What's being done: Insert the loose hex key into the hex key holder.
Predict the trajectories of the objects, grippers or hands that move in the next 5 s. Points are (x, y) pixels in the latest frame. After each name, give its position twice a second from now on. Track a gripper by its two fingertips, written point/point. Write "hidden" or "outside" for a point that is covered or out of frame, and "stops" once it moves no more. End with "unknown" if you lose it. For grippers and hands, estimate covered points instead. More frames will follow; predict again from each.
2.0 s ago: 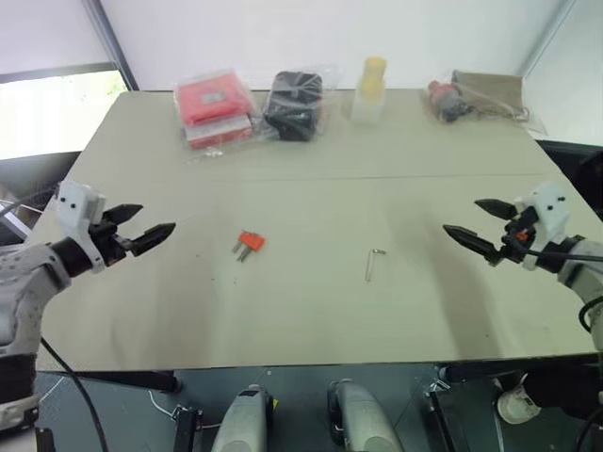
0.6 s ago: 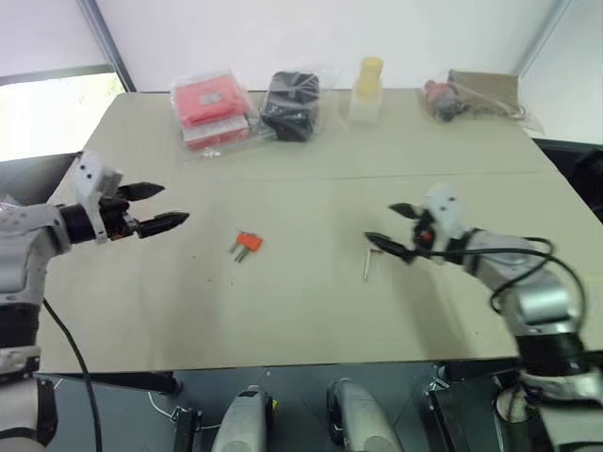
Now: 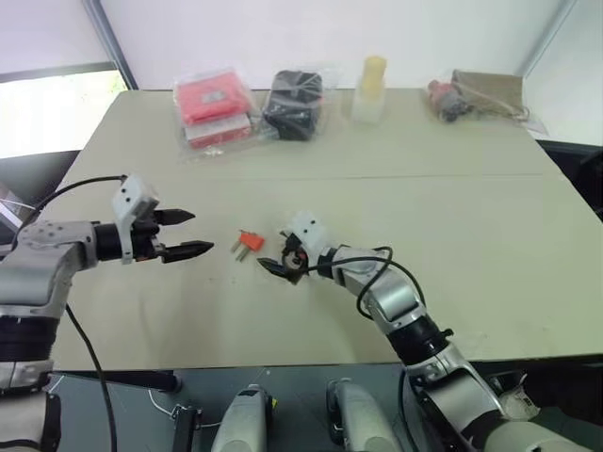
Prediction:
orange hex key holder with keys: (249, 244) (245, 245) (243, 245) (250, 232) (292, 186) (298, 184) (304, 182) (305, 184) (301, 181) (302, 179) (285, 187)
left gripper: (215, 245)/(196, 216) (219, 247)/(199, 218) (221, 247)/(199, 219) (225, 240)/(205, 214) (248, 213)/(232, 192) (282, 200)/(266, 179) (316, 186)/(301, 167) (312, 179)/(302, 173) (314, 185)/(297, 169) (317, 182)/(303, 175) (298, 192)/(286, 186)
right gripper: (257, 260)/(280, 233) (244, 260)/(265, 235) (241, 257)/(259, 238) (254, 238)/(262, 226) (303, 192)/(300, 171) (310, 190)/(306, 169) (317, 187)/(313, 168) (317, 188)/(313, 168) (314, 186)/(309, 165) (315, 185)/(312, 164) (347, 216)/(353, 169)

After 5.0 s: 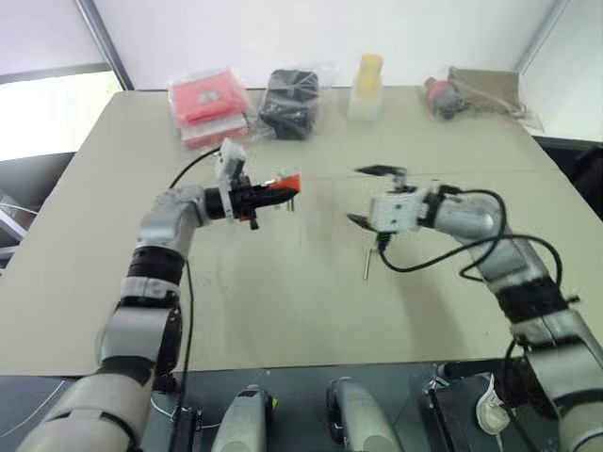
orange hex key holder with keys: (285, 187) (282, 209) (285, 204) (281, 205) (279, 206) (287, 201) (303, 188) (314, 181) stops
silver L-shaped hex key: (371, 262) (371, 262) (371, 262) (361, 260) (361, 264) (351, 210) (343, 145) (335, 132) (335, 138) (335, 139) (333, 143)
left gripper: (298, 192)/(286, 186) (296, 213)/(286, 207) (298, 208)/(288, 202) (295, 208)/(285, 202) (293, 209)/(284, 203) (301, 205)/(291, 199) (317, 192)/(306, 186) (328, 185)/(317, 178) stops
right gripper: (347, 216)/(353, 169) (345, 266)/(368, 247) (347, 274)/(373, 261) (331, 257)/(356, 245) (355, 253)/(359, 249) (351, 195)/(353, 191) (345, 121)/(346, 116) (337, 106)/(339, 101) (337, 115)/(340, 109) (337, 116)/(340, 110) (334, 121)/(337, 113)

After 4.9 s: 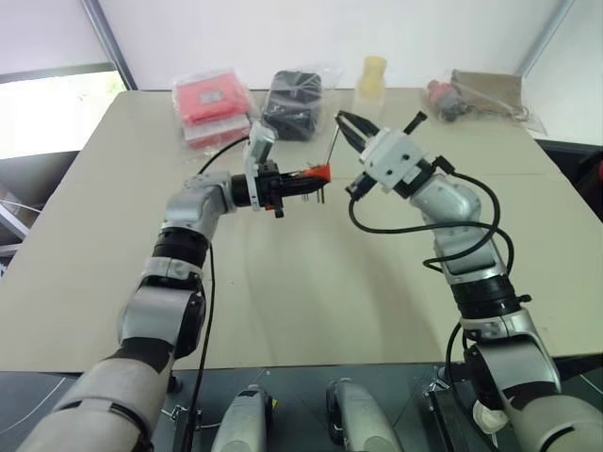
orange hex key holder with keys: (315, 179) (318, 188) (312, 200) (304, 212) (309, 212) (312, 209) (311, 207) (309, 208) (309, 211) (308, 211) (303, 215)
silver L-shaped hex key: (334, 141) (326, 151) (325, 159) (321, 160) (317, 168) (320, 172) (321, 173) (321, 174) (315, 177) (314, 181) (318, 180)
left gripper: (328, 181)/(317, 175) (332, 187)/(318, 176) (324, 202)/(311, 189) (312, 216)/(302, 201) (316, 216)/(308, 201) (319, 212)/(311, 197) (318, 210)/(310, 195) (315, 212)/(308, 196) (315, 214)/(308, 199) (315, 215)/(307, 200) (310, 219)/(302, 203)
right gripper: (336, 119)/(339, 111) (325, 129)/(328, 122) (324, 138)/(327, 131) (320, 139)/(323, 132) (316, 148)/(319, 141) (320, 153)/(323, 145) (323, 154)/(326, 147) (323, 155)/(326, 148) (316, 159)/(318, 152) (314, 164)/(316, 157) (318, 163)/(320, 156)

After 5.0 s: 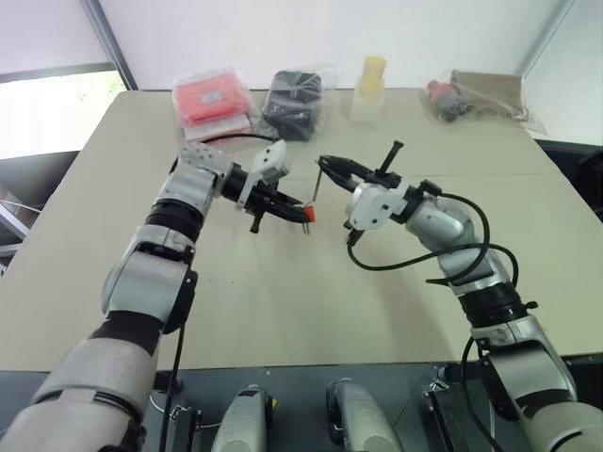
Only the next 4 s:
orange hex key holder with keys: (303, 215) (302, 217) (305, 213) (306, 213) (305, 213) (304, 215) (303, 215) (295, 214) (264, 224)
silver L-shaped hex key: (318, 180) (318, 180) (317, 183) (314, 187) (312, 191) (309, 196) (307, 210) (302, 212) (271, 223)
left gripper: (310, 219)/(302, 203) (308, 221)/(301, 206) (311, 217)/(304, 202) (311, 216)/(305, 201) (310, 217)/(305, 202) (309, 218)/(303, 203) (309, 218)/(303, 203) (302, 218)/(296, 202) (270, 227)/(265, 213)
right gripper: (318, 163)/(320, 156) (318, 162)/(320, 156) (317, 165)/(319, 159) (313, 169)/(315, 162) (310, 172)/(311, 165) (306, 177)/(306, 169) (304, 205)/(305, 150) (309, 189)/(334, 128) (313, 207)/(340, 152)

